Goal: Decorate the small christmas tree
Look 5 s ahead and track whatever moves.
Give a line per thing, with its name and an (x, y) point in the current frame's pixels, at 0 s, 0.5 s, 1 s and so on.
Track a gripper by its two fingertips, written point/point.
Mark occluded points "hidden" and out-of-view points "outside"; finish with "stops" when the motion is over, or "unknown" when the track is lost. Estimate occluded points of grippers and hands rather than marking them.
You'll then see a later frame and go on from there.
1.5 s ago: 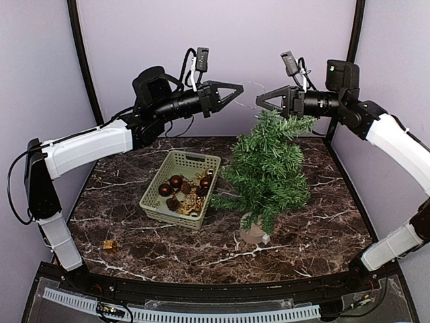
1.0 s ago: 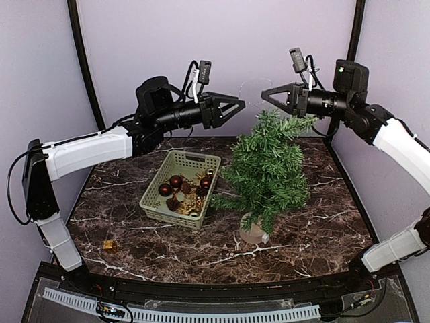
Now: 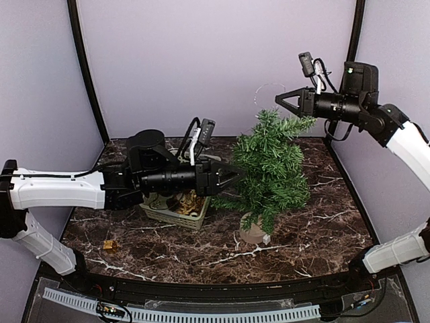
thin wire string lights: (261, 108) (263, 111) (265, 114) (270, 119) (275, 124) (273, 142) (271, 150) (271, 151) (269, 151) (257, 123) (253, 122)
left gripper: (239, 169)/(247, 173) (241, 166)/(246, 170) (242, 163)/(245, 166) (245, 163)/(247, 166) (248, 164)/(250, 167) (247, 165)/(249, 168) (247, 165)/(249, 168) (247, 164)/(249, 167) (247, 164)/(248, 166) (240, 152)/(244, 155) (227, 150)/(230, 153)
right gripper: (275, 100)/(275, 97) (280, 102)/(281, 99) (285, 105)/(286, 101) (297, 114)/(298, 110) (311, 125)/(311, 121) (310, 159)/(311, 156) (297, 174)/(298, 172) (294, 168)/(296, 165) (287, 179)/(292, 171) (296, 169)/(298, 164) (305, 165)/(307, 161)

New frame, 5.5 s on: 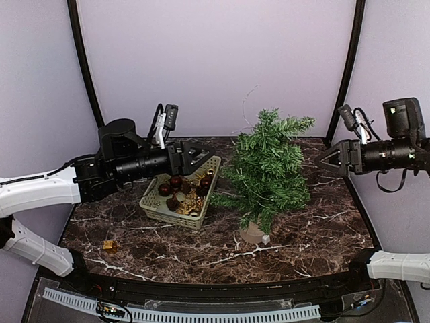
thin wire string lights: (250, 123) (254, 122) (254, 121) (254, 121) (254, 119) (254, 114) (254, 111) (254, 111) (260, 116) (272, 124) (281, 128)
left gripper: (212, 149)/(215, 152) (232, 123)/(234, 126) (252, 105)/(253, 109) (256, 103)/(256, 105) (256, 100)/(257, 102) (251, 87)/(252, 90) (250, 81)/(251, 84) (251, 82)/(252, 85) (252, 91)/(256, 97) (253, 106)/(263, 117) (258, 115)/(270, 130)
right gripper: (314, 162)/(316, 159) (295, 123)/(296, 120) (264, 89)/(265, 86) (262, 82)/(263, 79) (266, 80)/(267, 77) (269, 76)/(270, 73) (264, 73)/(266, 71) (258, 68)/(260, 66) (275, 76)/(277, 73) (310, 93)/(311, 89) (336, 110)/(337, 106)

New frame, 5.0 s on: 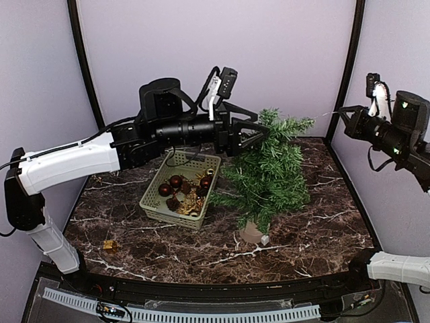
thin wire string lights: (282, 128) (281, 134) (281, 130) (282, 121) (281, 113) (279, 109) (278, 108) (277, 109) (277, 114) (276, 122) (278, 124)
left gripper: (258, 116)/(270, 131) (263, 119)/(277, 135) (258, 122)/(270, 135) (247, 126)/(253, 133) (240, 131)/(242, 134) (240, 137)/(241, 140) (239, 138)/(239, 142) (237, 136)/(238, 139) (238, 137)/(239, 140) (241, 139)/(242, 142) (237, 129)/(244, 138)
right gripper: (338, 111)/(339, 108) (327, 129)/(328, 126) (323, 123)/(324, 120) (323, 99)/(325, 96) (321, 79)/(323, 77) (315, 67)/(317, 64) (312, 66)/(314, 64) (310, 76)/(312, 73) (309, 92)/(311, 89) (307, 113)/(309, 110) (309, 107)/(311, 104)

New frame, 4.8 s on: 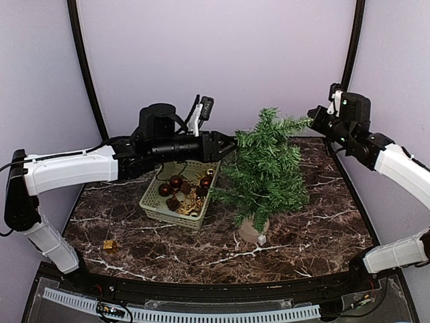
small green christmas tree: (265, 173) (265, 173) (265, 173) (264, 172) (264, 170) (255, 163) (253, 155) (251, 153) (252, 154) stops
thin wire string lights: (274, 126) (285, 121) (295, 113) (295, 109) (287, 100) (276, 94) (276, 90) (277, 93) (281, 92) (277, 88) (272, 81)
left gripper: (239, 139)/(241, 143) (233, 108)/(251, 125) (255, 111)/(281, 137) (261, 118)/(276, 131) (264, 121)/(270, 126) (249, 109)/(252, 112) (250, 108)/(252, 111) (246, 102)/(250, 110) (240, 99)/(249, 113) (246, 104)/(251, 113) (251, 109)/(253, 112)
right gripper: (307, 114)/(309, 111) (314, 91)/(316, 88) (326, 62)/(328, 58) (319, 56)/(322, 53) (312, 63)/(314, 61) (307, 64)/(309, 61) (304, 63)/(306, 60) (306, 57)/(308, 54) (307, 48)/(309, 45) (299, 33)/(302, 31) (292, 20)/(295, 17)

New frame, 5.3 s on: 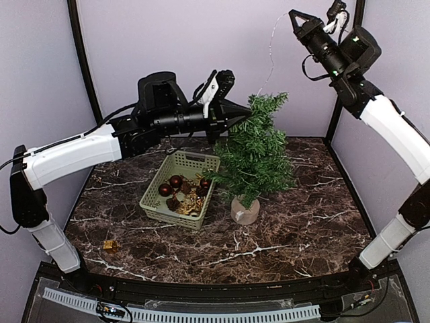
thin wire string lights: (270, 75) (267, 73) (273, 73) (270, 73) (266, 71) (273, 74) (282, 82) (286, 90) (287, 87) (268, 83) (264, 103)
left gripper: (251, 110)/(253, 113) (250, 109)/(252, 113) (239, 96)/(251, 113) (224, 98)/(237, 108) (231, 111)/(237, 115) (232, 113)/(234, 116) (231, 111)/(232, 114) stops
right gripper: (289, 13)/(292, 10) (288, 14)/(290, 11) (298, 6)/(301, 3) (280, 2)/(283, 0) (260, 0)/(263, 0) (273, 18)/(276, 15) (297, 48)/(301, 43) (309, 94)/(312, 90) (317, 122)/(319, 118) (291, 98)/(294, 93) (283, 110)/(285, 105)

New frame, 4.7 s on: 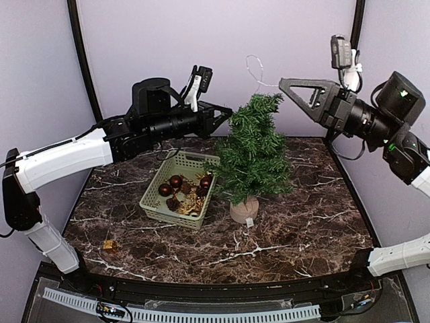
thin wire string lights: (259, 82) (268, 118) (277, 131) (280, 116) (278, 119) (274, 126) (272, 132) (272, 134) (271, 135) (274, 129) (284, 114)
right gripper: (279, 85)/(282, 79) (286, 128)/(288, 122) (294, 164)/(296, 161) (308, 141)/(309, 139) (302, 141)/(303, 138) (290, 148)/(291, 144) (282, 156)/(284, 149) (280, 160)/(282, 157) (277, 162)/(279, 159) (280, 159)/(282, 156) (295, 145)/(297, 143)

